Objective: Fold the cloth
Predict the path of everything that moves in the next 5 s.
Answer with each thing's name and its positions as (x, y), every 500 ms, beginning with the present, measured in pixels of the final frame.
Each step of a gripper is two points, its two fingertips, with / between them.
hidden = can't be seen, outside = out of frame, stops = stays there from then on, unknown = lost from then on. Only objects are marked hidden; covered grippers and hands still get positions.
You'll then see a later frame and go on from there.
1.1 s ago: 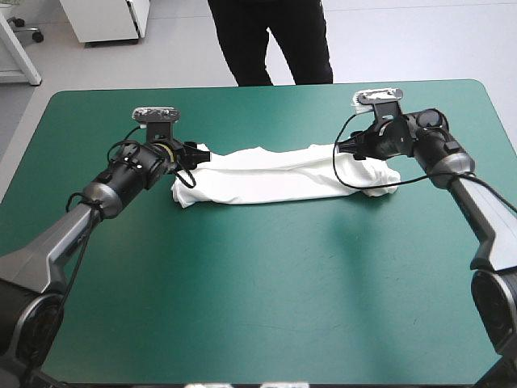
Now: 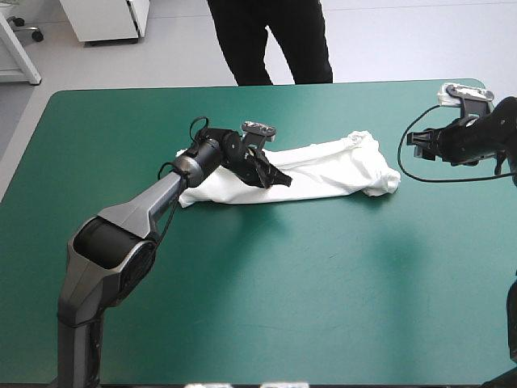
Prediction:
white cloth: (288, 171) (288, 171) (288, 171) (286, 168) (286, 165) (289, 161) (271, 163) (249, 165) (237, 173) (232, 177) (232, 179)
left gripper: (266, 188)/(269, 187) (269, 189)/(273, 188) (272, 189)/(276, 188) (273, 191)/(277, 189) (273, 192)/(277, 190) (273, 192)/(277, 190) (232, 163)/(237, 162) (182, 128)/(186, 128) (156, 123)/(161, 123) (145, 121)/(151, 121) (145, 121)/(151, 121)
right gripper: (417, 154)/(428, 154) (396, 163)/(405, 160) (372, 174)/(375, 168) (367, 169)/(368, 164) (364, 156)/(364, 152) (365, 143)/(365, 139) (324, 137)/(324, 133) (272, 132)/(272, 127) (231, 157)/(230, 152) (225, 161)/(224, 155) (243, 157)/(242, 151)

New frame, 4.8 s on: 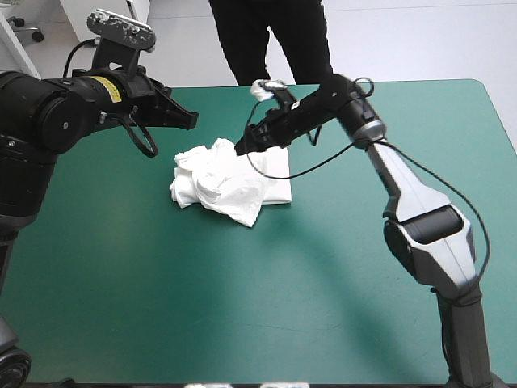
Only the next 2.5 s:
white cloth: (232, 179) (232, 178) (233, 178) (233, 178) (317, 193) (387, 206)
left gripper: (145, 121)/(151, 121) (144, 122)/(150, 122) (143, 122)/(148, 122) (141, 122)/(147, 122) (138, 123)/(144, 123) (135, 124)/(141, 124)
right gripper: (238, 154)/(236, 147) (252, 162)/(250, 156) (266, 171)/(265, 165) (280, 179)/(279, 175) (366, 202)/(367, 198) (438, 221)/(439, 218)

